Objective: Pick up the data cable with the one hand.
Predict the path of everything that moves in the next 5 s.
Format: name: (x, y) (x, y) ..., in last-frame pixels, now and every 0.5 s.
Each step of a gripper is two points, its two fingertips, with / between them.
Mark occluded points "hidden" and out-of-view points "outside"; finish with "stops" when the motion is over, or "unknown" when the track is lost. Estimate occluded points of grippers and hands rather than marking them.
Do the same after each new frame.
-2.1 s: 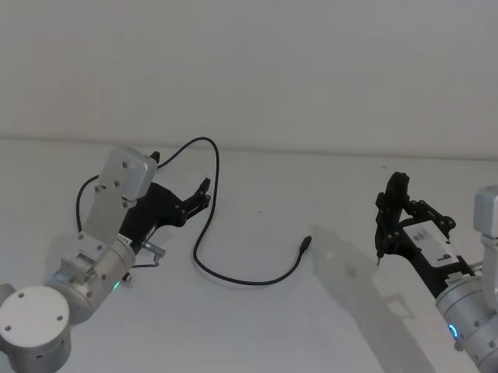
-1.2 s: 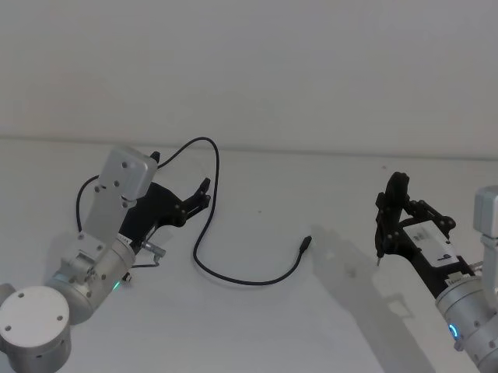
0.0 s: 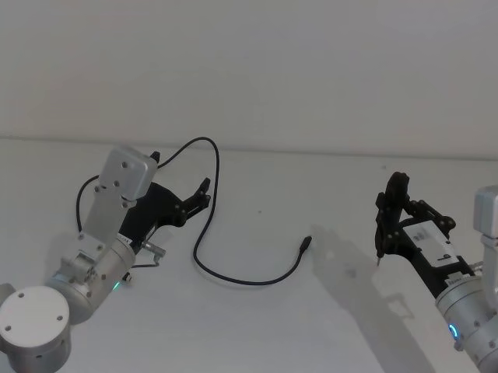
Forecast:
robot's left gripper: (157, 156)/(206, 183) (176, 160)/(221, 194) (206, 178)/(241, 223) (232, 212)/(255, 265) (247, 234)/(264, 288) (248, 240)/(265, 292) (253, 245)/(271, 296) (257, 246)/(275, 296) (260, 251)/(275, 291) (264, 262)/(271, 279) (265, 269)/(266, 272)

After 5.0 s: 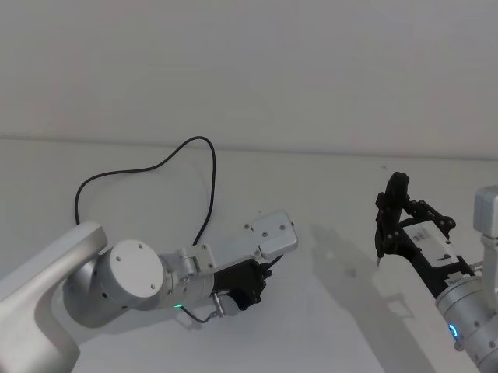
black data cable: (184, 203) (186, 202) (191, 202) (196, 205) (198, 207) stops
black voltage tester pen: (390, 214) (401, 193) (408, 160) (394, 147) (368, 150) (352, 152) (348, 152) (344, 153) stops
robot's left gripper: (265, 269)/(266, 272) (269, 259)/(271, 263) (269, 257)/(270, 261) (261, 263)/(262, 267) (259, 265)/(259, 270) stops
robot's right gripper: (382, 193)/(397, 190) (393, 175)/(409, 170) (403, 133)/(420, 127) (383, 125)/(399, 119) (360, 126)/(374, 121) (344, 128)/(358, 123) (335, 136)/(348, 130) (332, 135)/(345, 129) stops

